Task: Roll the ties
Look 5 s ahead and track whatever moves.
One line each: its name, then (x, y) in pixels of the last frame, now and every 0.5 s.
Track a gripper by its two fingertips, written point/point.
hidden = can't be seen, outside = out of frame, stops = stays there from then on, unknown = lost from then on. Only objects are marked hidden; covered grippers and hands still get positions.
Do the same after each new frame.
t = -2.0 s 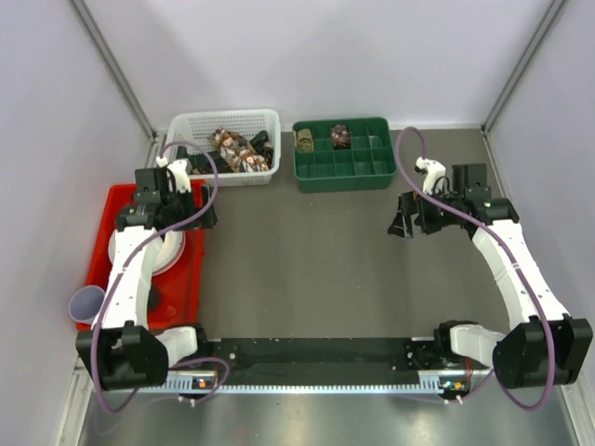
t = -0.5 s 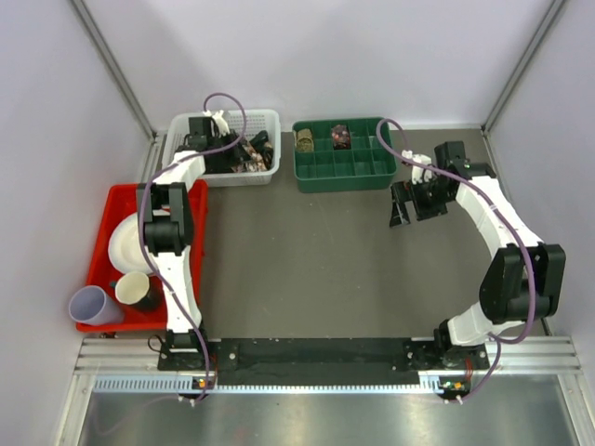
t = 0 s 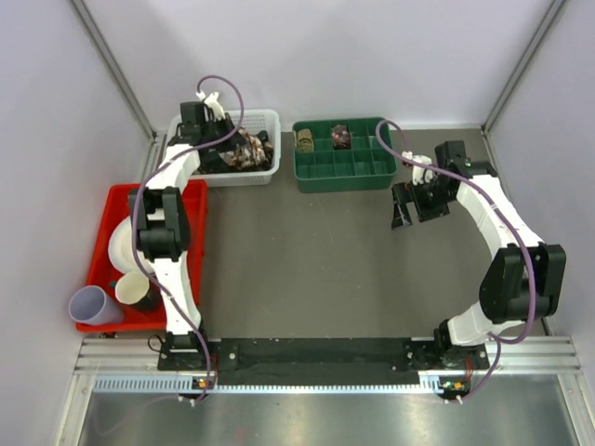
brown patterned tie: (242, 151) (238, 126) (249, 110) (306, 116) (332, 225) (325, 261) (324, 263) (324, 263) (328, 261) (337, 254) (340, 263)
robot's left gripper: (246, 142)/(246, 142) (237, 108)/(237, 108) (234, 59)/(234, 59) (322, 69)/(322, 69) (309, 203)/(311, 209) (269, 231)/(275, 244) (262, 221)/(269, 239) (260, 218)/(268, 236) (265, 209)/(273, 228) (295, 227)/(296, 252) (302, 241)/(299, 264)
robot's right gripper: (394, 227)/(419, 220) (393, 217)/(418, 210) (393, 210)/(418, 203) (399, 204)/(424, 198) (416, 216)/(440, 213) (383, 240)/(403, 233) (342, 207)/(358, 199) (337, 214)/(339, 213) (345, 199)/(345, 199) (371, 196)/(371, 196) (398, 248)/(398, 248)

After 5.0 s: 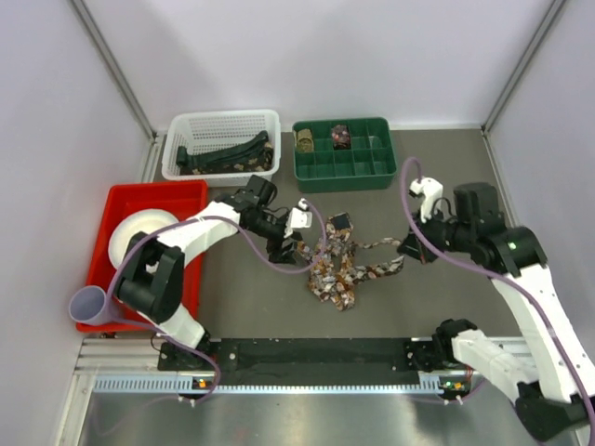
brown patterned tie: (340, 263) (331, 264) (305, 283) (305, 283) (311, 283) (342, 277) (380, 269) (382, 269) (384, 259) (367, 266) (366, 269)
robot's left gripper: (301, 240)/(299, 262) (282, 181)/(295, 203) (195, 164)/(221, 171) (211, 183)/(232, 196) (214, 191)/(233, 206) (248, 232)/(254, 257) (267, 258)/(266, 274) (269, 300)/(266, 313) (256, 246)/(256, 246) (229, 265)/(229, 283) (243, 236)/(248, 268)
robot's right gripper: (398, 248)/(398, 248) (342, 244)/(342, 244) (258, 256)/(264, 226) (325, 245)/(338, 224) (315, 265)/(320, 257) (396, 236)/(396, 236) (428, 244)/(428, 244) (433, 250)/(433, 250) (431, 243)/(431, 243) (407, 261)/(411, 259) (438, 242)/(454, 237)

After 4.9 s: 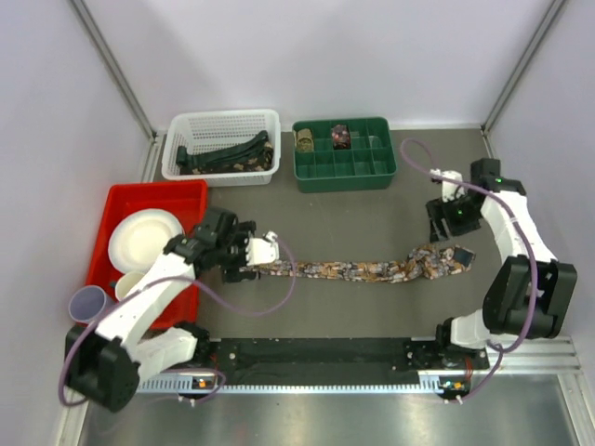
brown patterned tie: (366, 269) (366, 269) (371, 269) (371, 269) (371, 269) (371, 269) (371, 269) (372, 269) (373, 269) (373, 268) (381, 264)
robot's left gripper: (241, 241)/(244, 272) (247, 227)/(257, 256) (241, 227)/(256, 253) (243, 220)/(263, 241) (244, 213)/(265, 232) (245, 209)/(267, 228) (243, 208)/(265, 227) (242, 205)/(264, 225) (244, 217)/(261, 240) (248, 235)/(253, 262) (244, 231)/(250, 258)
robot's right gripper: (433, 242)/(451, 235) (447, 274)/(450, 273) (462, 254)/(474, 253) (433, 241)/(449, 240) (434, 249)/(437, 249) (438, 244)/(446, 244) (436, 249)/(437, 249) (450, 242)/(450, 242) (458, 262)/(467, 261) (458, 251)/(475, 245) (465, 251)/(465, 251)

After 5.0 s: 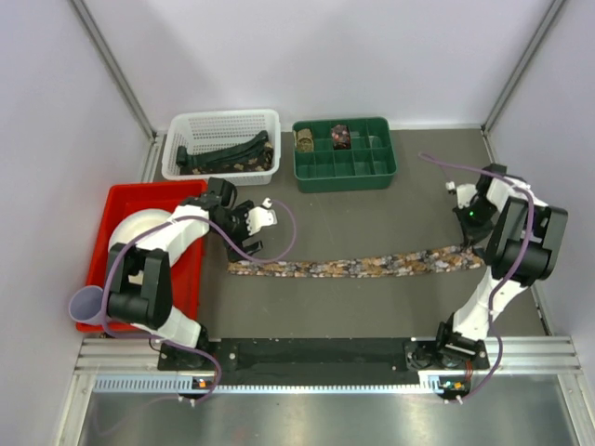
brown patterned tie: (378, 265) (415, 258) (430, 260) (444, 262) stops
robot's left gripper: (244, 231)/(250, 258) (253, 230)/(258, 257) (250, 217)/(259, 246) (249, 202)/(265, 228) (278, 214)/(287, 245) (310, 219)/(314, 249) (313, 258)/(315, 284) (327, 266)/(328, 278) (311, 260)/(313, 286) (305, 262)/(307, 285) (305, 264)/(307, 281)
robot's right gripper: (469, 247)/(469, 247) (529, 247)/(529, 247) (547, 248)/(547, 248) (537, 243)/(558, 237) (473, 189)/(506, 178) (372, 207)/(387, 208) (351, 255)/(358, 259) (346, 263)/(347, 264) (341, 271)/(342, 271) (339, 266)/(339, 266) (333, 269)/(333, 269)

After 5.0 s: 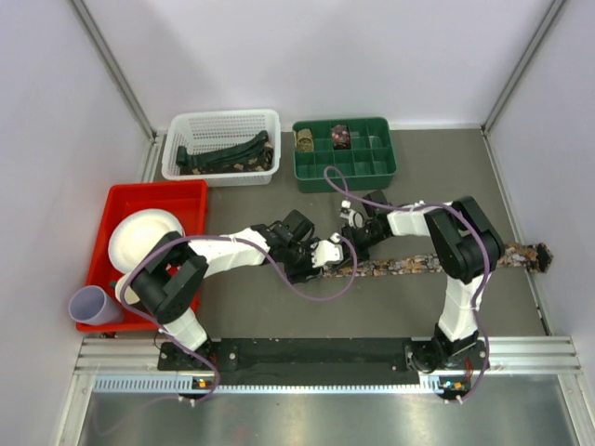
robot's left gripper: (306, 265)/(307, 281) (320, 255)/(322, 265) (330, 263)/(331, 272) (329, 263)/(330, 271) (329, 263)/(329, 271) (330, 264)/(331, 272) (329, 265)/(329, 273) (329, 265)/(329, 273) (326, 261)/(327, 282) (332, 258)/(333, 279) (333, 268)/(333, 274)
robot's right gripper: (333, 268)/(333, 268) (333, 268)/(333, 268) (336, 266)/(336, 266) (348, 261)/(349, 262) (335, 267)/(335, 267) (337, 267)/(338, 267) (338, 256)/(344, 258) (335, 265)/(338, 266) (336, 266)/(336, 266) stops

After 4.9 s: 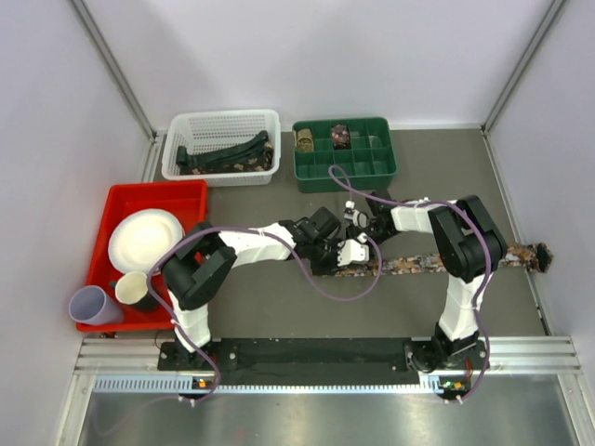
robot's left gripper: (333, 268)/(333, 274) (323, 260)/(324, 278) (320, 267)/(321, 277) (333, 262)/(335, 271) (337, 267)/(337, 273) (336, 267)/(336, 273) (337, 268)/(337, 273) (336, 268)/(337, 273) (334, 262)/(336, 280) (333, 256)/(337, 277) (341, 257)/(343, 276)

